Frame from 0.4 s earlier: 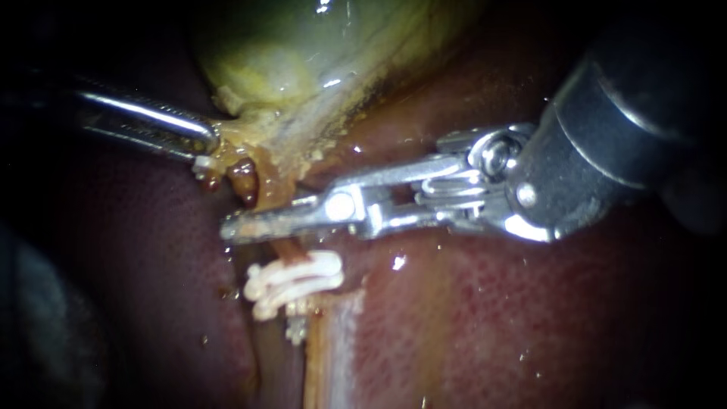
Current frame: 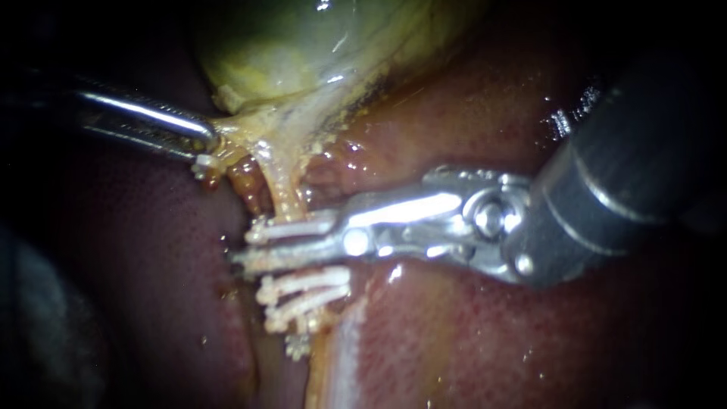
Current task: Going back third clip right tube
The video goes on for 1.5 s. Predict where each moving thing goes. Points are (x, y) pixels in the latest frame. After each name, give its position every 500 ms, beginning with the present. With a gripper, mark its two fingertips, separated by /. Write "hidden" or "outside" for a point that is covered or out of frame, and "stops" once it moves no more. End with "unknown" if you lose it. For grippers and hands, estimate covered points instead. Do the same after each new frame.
white surgical clip: (291, 229) (297, 220) (298, 218) (306, 224)
right gripper: (245, 236)/(233, 264) (294, 213)/(283, 265) (360, 199)/(356, 268) (426, 192)/(427, 268)

